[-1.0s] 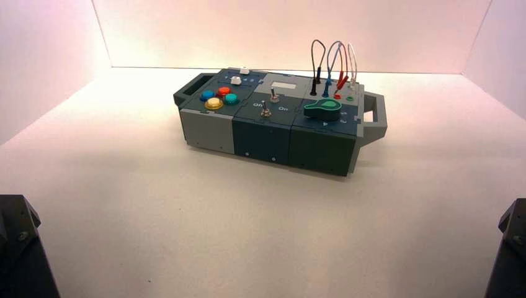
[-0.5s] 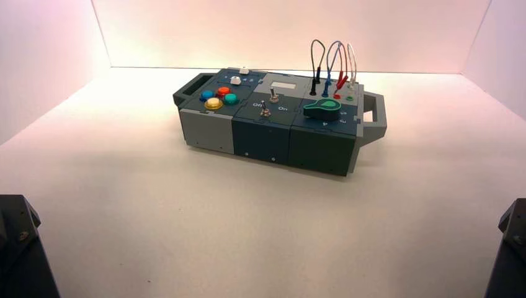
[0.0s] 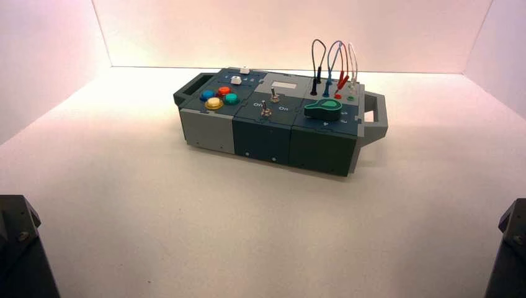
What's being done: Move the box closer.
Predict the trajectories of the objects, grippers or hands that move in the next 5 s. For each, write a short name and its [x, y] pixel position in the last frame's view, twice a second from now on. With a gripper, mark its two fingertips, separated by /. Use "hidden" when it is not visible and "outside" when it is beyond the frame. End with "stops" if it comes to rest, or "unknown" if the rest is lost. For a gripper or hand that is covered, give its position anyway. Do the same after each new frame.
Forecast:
control box with buttons and wires: [277, 122] [277, 122] [277, 122] [277, 122] [277, 122] [278, 122] [278, 125] [278, 130] [278, 135] [278, 143] [277, 147]
robot's left gripper: outside outside [183, 16]/[183, 16] [205, 38]/[205, 38] [223, 58]/[224, 58] [221, 69]/[221, 69] [215, 76]/[215, 76] [204, 86]/[204, 86] [196, 95]/[196, 95] [191, 103]/[191, 103] [188, 100]/[188, 100]
robot's right gripper: outside [401, 28]/[402, 28] [392, 61]/[393, 61] [388, 74]/[388, 74] [386, 86]/[386, 86] [382, 85]/[382, 85] [379, 92]/[380, 92] [367, 93]/[367, 93] [364, 97]/[364, 97] [368, 107]/[368, 107] [370, 105]/[370, 105]

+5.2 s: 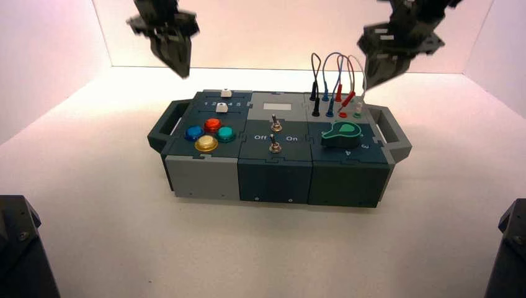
robot's left gripper: [184, 77]/[184, 77] [172, 30]/[172, 30] outside outside outside outside outside outside stops
robot's right gripper: [369, 90]/[369, 90] [374, 38]/[374, 38] outside outside stops

